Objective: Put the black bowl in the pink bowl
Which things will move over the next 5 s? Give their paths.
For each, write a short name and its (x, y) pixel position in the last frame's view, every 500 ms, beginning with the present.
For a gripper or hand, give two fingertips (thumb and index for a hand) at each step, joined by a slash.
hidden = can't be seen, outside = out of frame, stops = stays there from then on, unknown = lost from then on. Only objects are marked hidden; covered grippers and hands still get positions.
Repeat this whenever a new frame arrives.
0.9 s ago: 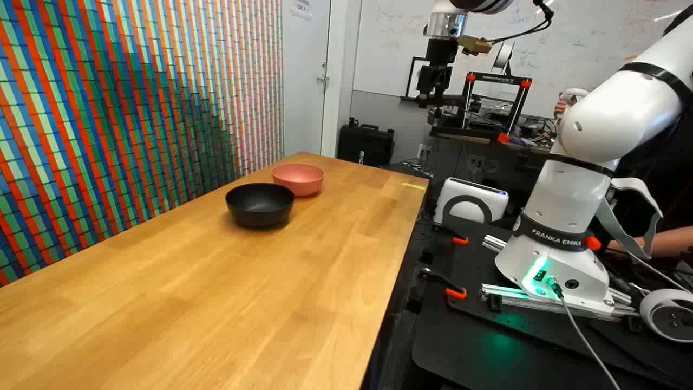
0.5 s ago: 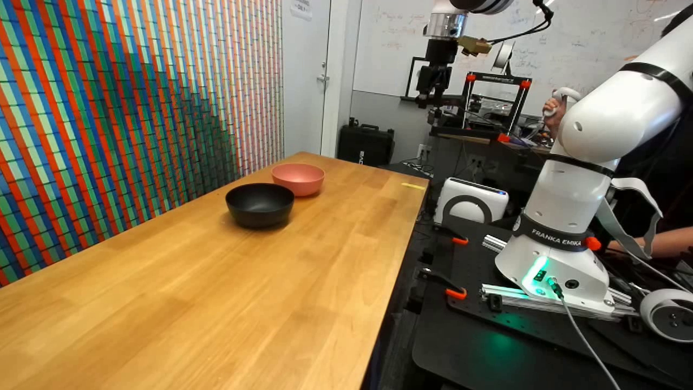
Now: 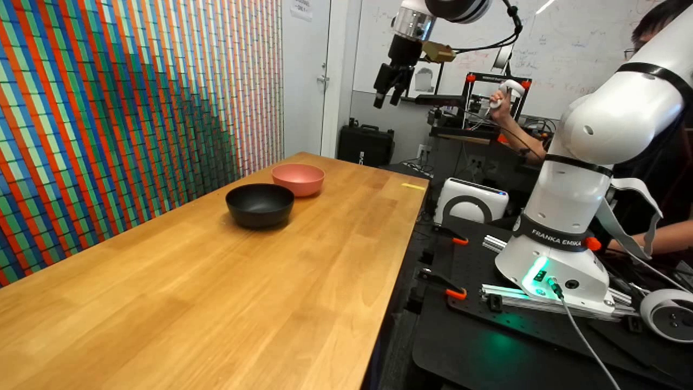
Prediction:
black bowl: (260, 205) (260, 205) (260, 205) (262, 204) (265, 201) (265, 200) (265, 200) (262, 201) (244, 200) (239, 193) (264, 176)
operator's hand: (504, 89)/(492, 97) (451, 107)/(441, 112) (437, 113)/(427, 118) (435, 117)/(425, 122) (450, 109)/(441, 113) (451, 106)/(442, 110) (446, 114)/(436, 120) (445, 113)/(435, 120) (449, 108)/(439, 114) (464, 89)/(454, 96) (476, 98)/(466, 104)
gripper: (393, 104)/(379, 107) (339, 136)/(321, 143) (298, 168)/(277, 178) (274, 192)/(251, 204) (270, 188)/(246, 199) (265, 166)/(240, 175) (272, 170)/(249, 181) (275, 189)/(257, 199) (268, 191)/(263, 194) (263, 180)/(261, 181) (276, 154)/(275, 155)

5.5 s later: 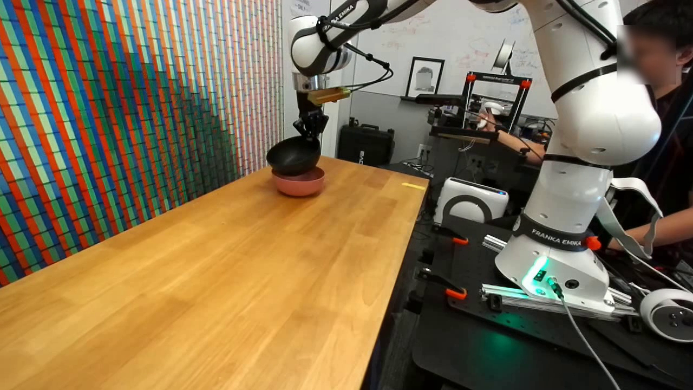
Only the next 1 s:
black bowl: (293, 156) (303, 173) (303, 175)
operator's hand: (488, 109)/(479, 116) (481, 121)/(470, 128) (482, 101)/(472, 108)
gripper: (315, 147)/(314, 148) (325, 167)/(324, 167) (326, 171)/(314, 175)

